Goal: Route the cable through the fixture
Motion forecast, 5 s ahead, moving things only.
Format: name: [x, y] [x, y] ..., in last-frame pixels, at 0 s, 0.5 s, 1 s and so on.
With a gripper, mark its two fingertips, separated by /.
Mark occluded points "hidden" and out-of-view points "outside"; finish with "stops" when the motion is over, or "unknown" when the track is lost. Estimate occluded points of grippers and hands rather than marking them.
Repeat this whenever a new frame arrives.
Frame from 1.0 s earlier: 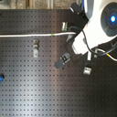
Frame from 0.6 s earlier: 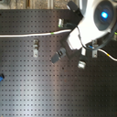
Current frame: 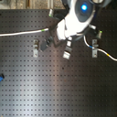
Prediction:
white cable with colored marks: [62, 27] [61, 25] [61, 25] [60, 26] [61, 26] [60, 25] [60, 24] [60, 23] [61, 23] [62, 21] [62, 20]
robot's right gripper: [72, 30]/[73, 30] [70, 29]/[71, 28] [67, 29]/[68, 28] [65, 30]/[65, 29] [66, 29]/[67, 28] [66, 29]/[67, 29] [66, 28]/[67, 28] [65, 27]/[66, 26] [67, 28]/[67, 28] [71, 25]/[72, 25] [71, 24]/[72, 24]

